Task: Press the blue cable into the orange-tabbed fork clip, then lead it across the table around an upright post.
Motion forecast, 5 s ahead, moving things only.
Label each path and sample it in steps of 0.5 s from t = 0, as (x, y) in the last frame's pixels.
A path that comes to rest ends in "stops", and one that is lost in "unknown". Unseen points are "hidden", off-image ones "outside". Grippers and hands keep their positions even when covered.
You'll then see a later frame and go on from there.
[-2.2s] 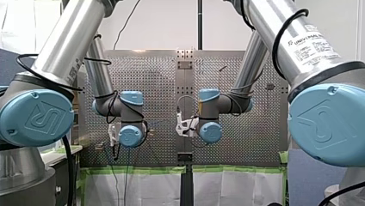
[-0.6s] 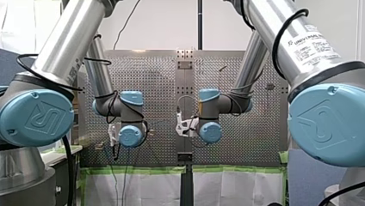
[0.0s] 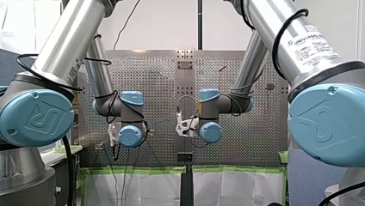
blue cable: (128, 155) (128, 155) (128, 155) (128, 155) (128, 155) (128, 155) (127, 155) (127, 158) (124, 165) (123, 162) (122, 160)
robot's left gripper: (143, 126) (143, 126) (143, 126) (143, 126) (143, 126) (143, 126) (143, 126) (141, 129) (138, 141) (138, 137) (134, 131)
robot's right gripper: (196, 121) (196, 121) (196, 121) (196, 121) (196, 121) (196, 121) (196, 121) (195, 125) (198, 140) (197, 140) (187, 129)

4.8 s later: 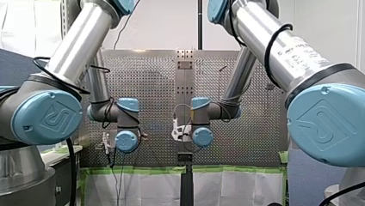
robot's left gripper: (136, 132) (132, 132) (130, 137) (134, 136) (129, 135) (132, 135) (131, 139) (130, 144) (133, 139) (131, 140) (132, 136)
robot's right gripper: (191, 128) (185, 134) (183, 145) (188, 144) (188, 143) (187, 144) (188, 147) (191, 147) (194, 148) (195, 146) (200, 142)

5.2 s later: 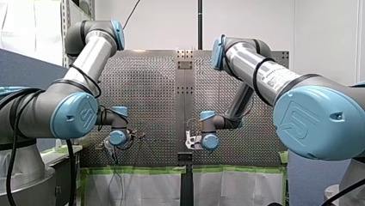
blue cable: (119, 158) (120, 157) (120, 157) (120, 157) (122, 157) (125, 157) (128, 157) (129, 156) (131, 156) (132, 156) (134, 155)
robot's left gripper: (131, 134) (128, 135) (129, 140) (130, 146) (130, 141) (134, 141) (136, 140) (139, 141) (147, 137) (154, 138) (151, 132)

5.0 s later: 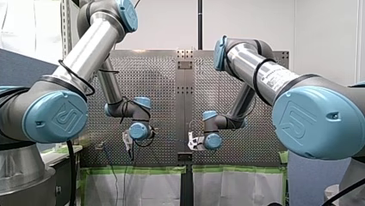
blue cable: (134, 155) (135, 155) (135, 155) (136, 154) (136, 154) (136, 153) (137, 150) (138, 145) (140, 139) (142, 136) (144, 132)
robot's left gripper: (151, 132) (149, 139) (150, 133) (150, 133) (149, 133) (152, 133) (157, 124) (163, 106) (168, 93) (168, 83) (171, 78)
robot's right gripper: (204, 143) (204, 143) (204, 143) (205, 143) (204, 143) (205, 143) (206, 128) (205, 114) (205, 96) (205, 82) (205, 71)

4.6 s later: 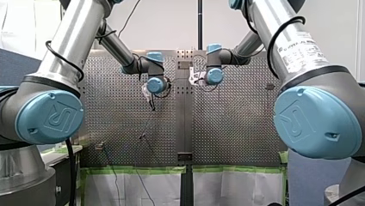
blue cable: (143, 135) (144, 131) (146, 127) (147, 125) (148, 124) (149, 123) (150, 122) (152, 121) stops
robot's left gripper: (168, 83) (172, 76) (175, 65) (177, 60) (180, 63) (180, 63) (182, 63) (185, 62) (187, 62) (187, 62) (187, 67)
robot's right gripper: (205, 80) (206, 69) (207, 62) (211, 55) (217, 53) (221, 53) (227, 54) (231, 55) (236, 56) (241, 61) (241, 66)

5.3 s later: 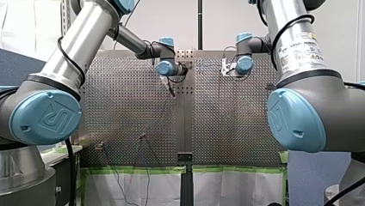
blue cable: (155, 120) (155, 120) (157, 119) (158, 118) (164, 120) (167, 123) (162, 124) (159, 124) (160, 122) (162, 120) (164, 117)
robot's left gripper: (185, 70) (182, 78) (181, 91) (180, 96) (177, 98) (170, 103) (163, 106) (153, 115) (152, 122) (154, 121) (145, 126)
robot's right gripper: (240, 72) (239, 83) (238, 90) (238, 99) (238, 105) (240, 110) (240, 112) (241, 117) (242, 126) (248, 142) (251, 156)

